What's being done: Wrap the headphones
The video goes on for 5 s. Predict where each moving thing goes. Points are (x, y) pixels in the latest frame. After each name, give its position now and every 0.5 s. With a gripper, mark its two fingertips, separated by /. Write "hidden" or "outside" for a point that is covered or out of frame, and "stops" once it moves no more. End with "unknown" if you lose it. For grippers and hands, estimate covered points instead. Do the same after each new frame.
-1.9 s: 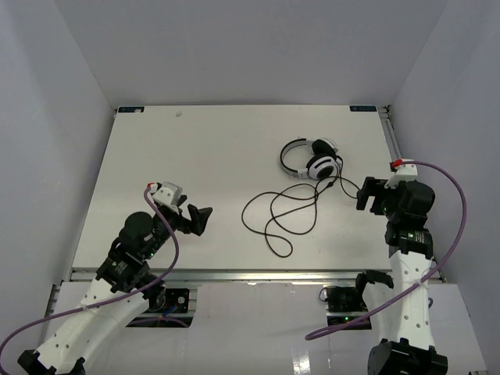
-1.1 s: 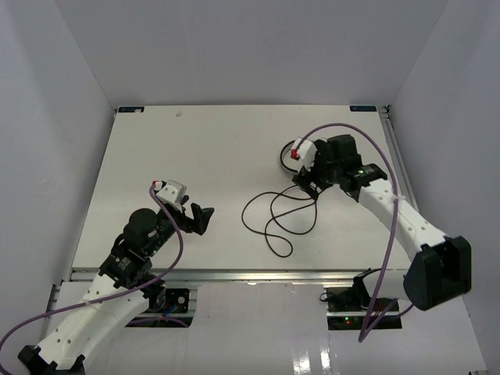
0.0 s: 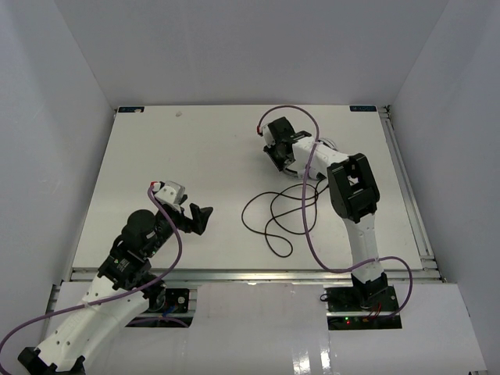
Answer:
white and black headphones: (312, 159) (294, 172) (285, 187) (284, 189) (284, 189) (284, 189) (283, 189) (279, 181) (277, 176) stops
black headphone cable: (295, 209) (288, 208) (283, 206) (282, 205) (282, 205) (282, 205) (281, 206) (283, 212) stops
robot's right gripper: (279, 169)/(283, 166) (287, 188)/(287, 187) (304, 216)/(300, 212) (291, 192)/(296, 167) (301, 205)/(325, 202) (298, 202)/(311, 204) (302, 205)/(308, 205) (305, 177)/(306, 177) (298, 179)/(304, 173) (298, 184)/(313, 175) (302, 191)/(310, 190)

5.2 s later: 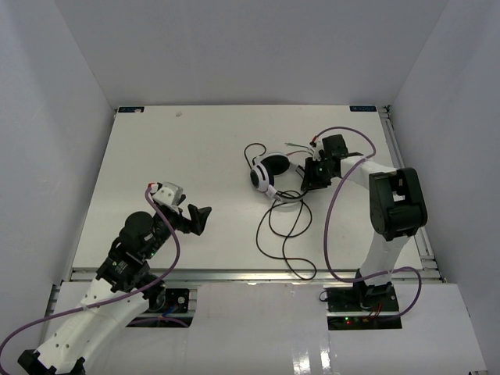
white and black headphones: (277, 177) (282, 180) (292, 178) (302, 194) (301, 200) (300, 194) (306, 176) (312, 163) (308, 152) (303, 153) (303, 161)
black headphone cable: (284, 216) (282, 216) (283, 217) (282, 222) (284, 224) (286, 226) (286, 225) (284, 222) (280, 218) stops
robot's left gripper: (186, 195)/(210, 206) (186, 195)/(210, 206) (195, 193)/(217, 207) (225, 193)/(238, 219) (236, 203)/(245, 226) (252, 207)/(259, 223) (252, 209)/(259, 222) (268, 218)/(268, 218) (258, 202)/(258, 202) (252, 219)/(252, 219) (260, 232)/(260, 232)
robot's right gripper: (301, 189)/(307, 189) (310, 186)/(311, 186) (322, 158)/(323, 158) (324, 163)/(324, 162) (318, 165)/(318, 165) (316, 160)/(317, 159) (322, 144)/(323, 143) (332, 137)/(333, 136) (337, 132)/(338, 131) (339, 136)/(341, 136) (337, 140)/(339, 140)

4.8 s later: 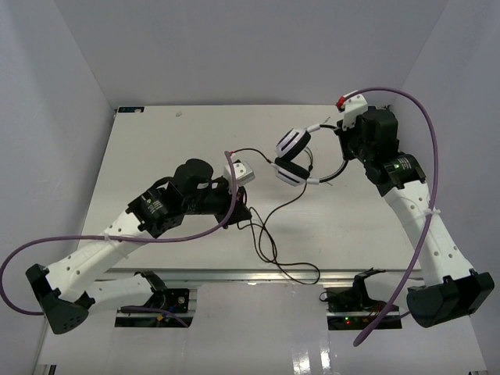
white and black headphones: (306, 155) (299, 168) (289, 161) (290, 141) (298, 134) (299, 133) (299, 134) (302, 132) (317, 117) (314, 118) (313, 119)
black headphone cable: (277, 216) (279, 217) (281, 219) (286, 220) (286, 220) (286, 220) (285, 220) (284, 220) (293, 211) (297, 210) (298, 211)
robot's left gripper: (252, 216)/(252, 216) (260, 220)/(260, 220) (289, 212)/(289, 212) (299, 239)/(299, 239) (282, 244)/(282, 244) (267, 213)/(273, 221) (266, 197)/(278, 212) (264, 195)/(277, 216) (274, 207)/(281, 235) (279, 210)/(286, 239) (281, 208)/(291, 233)
robot's right gripper: (341, 139)/(342, 139) (335, 142)/(336, 142) (321, 150)/(322, 150) (318, 134)/(319, 134) (319, 124)/(320, 124) (319, 124)/(320, 124) (318, 124)/(319, 124) (324, 120)/(324, 120) (327, 120)/(327, 120) stops

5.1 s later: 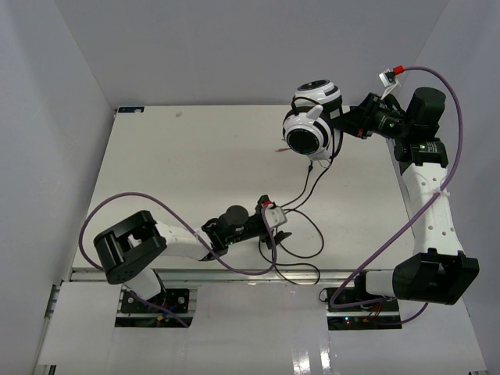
white and black headphones: (313, 120) (313, 120) (313, 128) (312, 128) (311, 123) (311, 128) (312, 147) (318, 172) (302, 208) (294, 217) (292, 194)
black headphone cable: (298, 211) (299, 212) (289, 206) (290, 208) (299, 210) (297, 210) (287, 217) (280, 219) (276, 219) (275, 219) (281, 217)
robot's left gripper: (282, 209)/(292, 232) (289, 219)/(289, 220) (263, 199)/(263, 199) (264, 221)/(264, 221) (293, 237)/(293, 237) (278, 240)/(278, 240) (261, 219)/(261, 219) (251, 192)/(251, 192) (255, 170)/(255, 170) (257, 167)/(257, 167) (273, 180)/(273, 180)
robot's right gripper: (329, 121)/(329, 121) (329, 121)/(329, 121) (335, 118)/(335, 118) (339, 120)/(340, 120) (336, 120)/(337, 120) (337, 124)/(338, 124) (337, 132)/(338, 132) (340, 146)/(341, 146) (316, 176)/(316, 175) (311, 185)/(312, 184) (318, 167)/(319, 167)

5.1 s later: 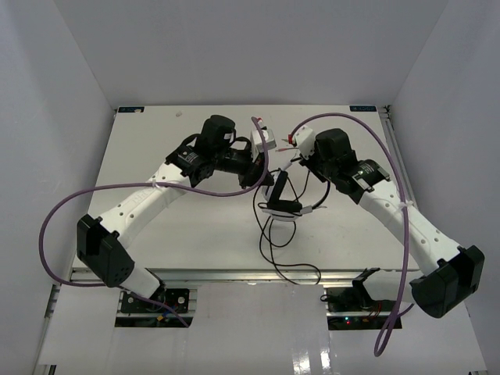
white and black headphones: (292, 191) (280, 162) (285, 138) (290, 112) (289, 115) (287, 118) (290, 117) (295, 116) (298, 119) (297, 129) (295, 140)
black headphone cable: (282, 217) (285, 209) (289, 204) (292, 198) (294, 200) (294, 201) (293, 200) (291, 200) (288, 202) stops
robot's left gripper: (274, 183)/(274, 183) (288, 188)/(288, 188) (294, 185)/(307, 197) (259, 199)/(273, 220) (300, 172)/(316, 193) (326, 168)/(338, 184) (332, 189)/(332, 189) (316, 201)/(316, 201) (286, 197)/(286, 197) (274, 183)/(274, 183) (276, 168)/(277, 170)
robot's right gripper: (318, 164)/(318, 163) (310, 148)/(311, 147) (322, 129)/(323, 129) (323, 113)/(324, 114) (321, 117)/(322, 117) (319, 120)/(320, 120) (323, 118)/(324, 119) (332, 117)/(333, 117) (333, 120)/(334, 120) (329, 124)/(330, 124) (324, 131)/(324, 130)

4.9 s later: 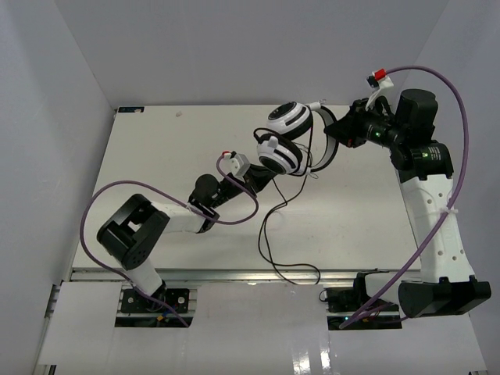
white and black headphones: (295, 139) (296, 146) (296, 148) (296, 150) (297, 150) (296, 155) (291, 182) (279, 203) (278, 174) (285, 153) (288, 143)
black headphone cable: (286, 200) (286, 200) (287, 202) (287, 202) (283, 199) (277, 195) (262, 196) (254, 199) (253, 192) (257, 187) (264, 189)
robot's left gripper: (276, 169)/(277, 170) (286, 160)/(292, 165) (293, 149)/(302, 154) (284, 141)/(296, 145) (278, 139)/(287, 142) (272, 152)/(272, 152) (249, 163)/(249, 163) (248, 154)/(248, 154) (246, 148)/(246, 148) (289, 169)/(289, 169) (301, 196)/(305, 196)
robot's right gripper: (325, 128)/(325, 128) (321, 133)/(322, 133) (320, 135)/(321, 134) (321, 135)/(322, 135) (322, 135)/(322, 135) (328, 134)/(329, 134) (318, 149)/(319, 148) (300, 177)/(301, 176) (312, 151)/(313, 150) (317, 141)/(318, 140) (322, 133)/(323, 133)

